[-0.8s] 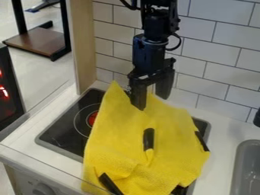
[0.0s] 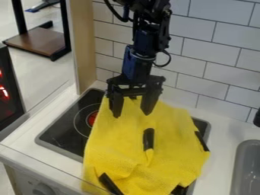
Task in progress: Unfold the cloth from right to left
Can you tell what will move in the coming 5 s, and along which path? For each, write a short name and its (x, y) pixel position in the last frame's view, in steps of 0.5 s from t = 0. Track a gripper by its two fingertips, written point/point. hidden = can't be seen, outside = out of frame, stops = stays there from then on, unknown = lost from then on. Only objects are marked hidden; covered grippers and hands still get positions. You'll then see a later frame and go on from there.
yellow cloth with black tape: (143, 145) (143, 145) (143, 145) (143, 145) (143, 145) (143, 144) (142, 143) (138, 142) (128, 139) (126, 139) (124, 140)
black robot gripper: (117, 118)/(146, 115) (124, 124)/(154, 123) (131, 131)/(161, 132) (138, 136)/(165, 138) (145, 137)/(156, 137) (144, 136)/(149, 136) (134, 114)/(139, 114) (89, 103)/(94, 103) (52, 111)/(56, 112) (43, 108)/(58, 110) (35, 104)/(59, 107)

